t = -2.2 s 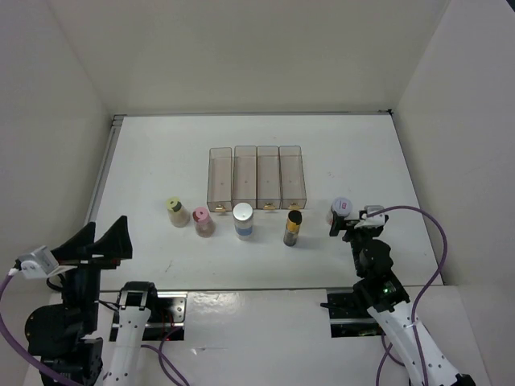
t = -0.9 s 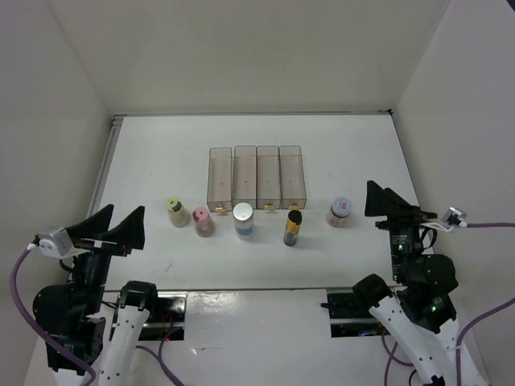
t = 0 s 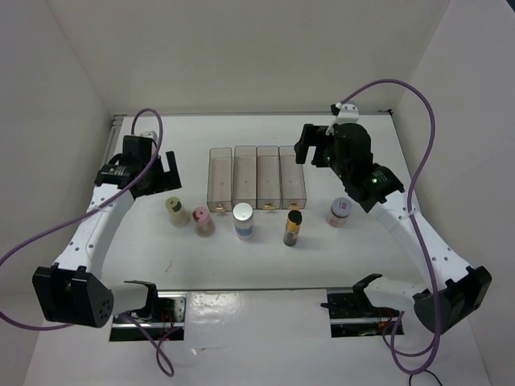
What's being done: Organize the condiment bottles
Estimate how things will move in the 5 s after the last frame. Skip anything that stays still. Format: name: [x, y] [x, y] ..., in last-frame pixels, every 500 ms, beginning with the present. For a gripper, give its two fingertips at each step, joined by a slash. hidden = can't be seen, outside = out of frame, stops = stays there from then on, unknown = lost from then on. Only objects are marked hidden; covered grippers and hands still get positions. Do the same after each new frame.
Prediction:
yellow-capped bottle: [177, 211] [177, 211] [177, 211] [177, 211] [176, 196] [181, 160] [203, 150] [214, 154] [218, 159] [221, 167] [224, 172]
robot's left gripper: [150, 190]/[178, 184] [154, 203]/[182, 198] [161, 206]/[186, 203] [163, 206]/[183, 203] [165, 204]/[180, 202] [169, 144]/[185, 143] [195, 143]/[210, 143] [207, 147]/[221, 148] [209, 152]/[223, 154] [216, 159]/[229, 161] [212, 164]/[232, 167]
robot's right gripper: [296, 146]/[325, 146] [291, 154]/[319, 154] [293, 154]/[320, 155] [293, 154]/[321, 155] [294, 154]/[322, 155] [294, 151]/[322, 153] [299, 149]/[327, 151] [301, 150]/[328, 153] stops

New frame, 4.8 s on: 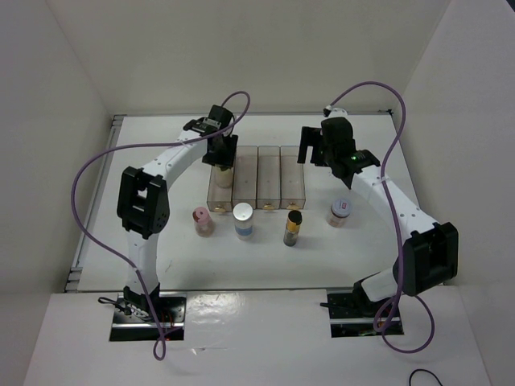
pink-capped bottle: [203, 222] [203, 222] [203, 222] [203, 222] [201, 221] [204, 195] [211, 173] [215, 175] [218, 181] [219, 186] [220, 191]
robot's left gripper: [215, 165]/[230, 167] [209, 167]/[234, 170] [184, 186]/[212, 186] [184, 212]/[211, 211] [189, 216]/[208, 216] [193, 200]/[208, 200] [202, 166]/[218, 167] [207, 174]/[222, 175] [209, 176]/[224, 178] [210, 181]/[225, 182] [211, 184]/[226, 185]

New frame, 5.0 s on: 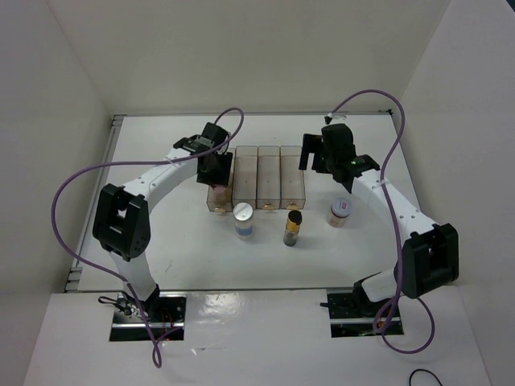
silver-capped bottle with blue label: [243, 221] [243, 221] [243, 221] [243, 221] [243, 221] [243, 221] [243, 221] [247, 212] [249, 175] [245, 163] [246, 166]
robot's left gripper: [211, 184]/[226, 185] [208, 184]/[231, 187] [210, 158]/[236, 165] [227, 193]/[249, 208] [231, 199]/[252, 215] [235, 208]/[256, 224] [235, 210]/[252, 222] [238, 206]/[253, 217] [241, 160]/[259, 170] [235, 153]/[252, 160] [237, 156]/[253, 163]
robot's right gripper: [302, 161]/[329, 163] [302, 162]/[329, 164] [302, 161]/[329, 164] [310, 158]/[337, 163] [318, 164]/[345, 171] [319, 166]/[347, 172] [321, 166]/[349, 173] [322, 166]/[349, 173] [322, 166]/[350, 173] [321, 166]/[348, 172] [316, 161]/[343, 166]

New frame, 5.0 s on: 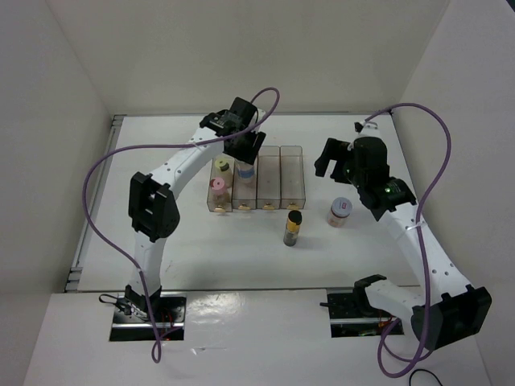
black-capped bottle with gold band: [293, 228] [293, 228] [293, 228] [293, 228] [293, 228] [291, 222] [288, 212] [284, 197] [281, 180] [276, 170] [274, 169]
robot's left gripper: [237, 156]/[253, 163] [238, 160]/[254, 167] [235, 158]/[258, 167] [235, 131]/[260, 139] [201, 106]/[231, 110] [178, 111]/[211, 114] [155, 128]/[188, 127] [148, 167]/[177, 164] [148, 187]/[175, 181] [154, 192]/[180, 184] [160, 196]/[185, 189]
robot's right gripper: [317, 162]/[344, 168] [291, 176]/[318, 174] [278, 190]/[305, 182] [279, 203]/[305, 195] [279, 214]/[304, 207] [283, 217]/[300, 213] [284, 218]/[297, 214] [278, 182]/[292, 178] [271, 153]/[285, 149] [268, 143]/[281, 140] [265, 156]/[278, 153]

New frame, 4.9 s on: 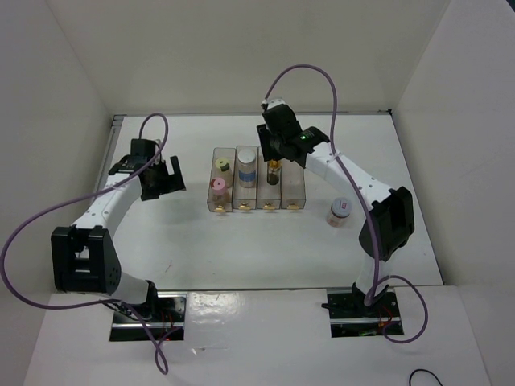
black-capped bottle with gold band: [274, 167] [272, 176] stops
robot's left gripper: [159, 196]/[184, 188] [162, 197]/[187, 190] [168, 206]/[191, 199] [174, 209]/[197, 203] [179, 209]/[201, 204] [186, 208]/[208, 205] [185, 209]/[209, 206] [177, 200]/[202, 195] [169, 196]/[194, 190] stops
robot's right gripper: [265, 153]/[278, 150] [265, 164]/[277, 161] [263, 166]/[275, 163] [258, 167]/[279, 163] [262, 151]/[289, 148] [323, 164]/[350, 175] [325, 181]/[351, 192] [331, 193]/[356, 207] [328, 205]/[352, 220] [328, 206]/[348, 218] [331, 207]/[347, 217]

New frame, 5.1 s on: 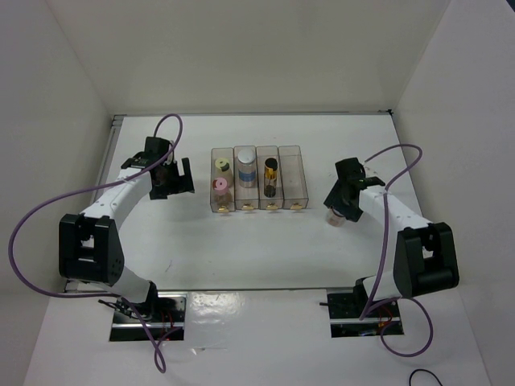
short jar with red-marked grey lid: [339, 211] [334, 178] [301, 168] [296, 171] [294, 174] [294, 178] stops
robot's right gripper: [331, 207]/[348, 217] [330, 166]/[349, 174] [293, 165]/[312, 168] [287, 169]/[306, 170] [285, 174]/[303, 175] [284, 178]/[302, 179] [285, 179]/[303, 180] [283, 179]/[303, 180] [283, 178]/[304, 179] [286, 168]/[311, 170] [318, 175]/[336, 181]

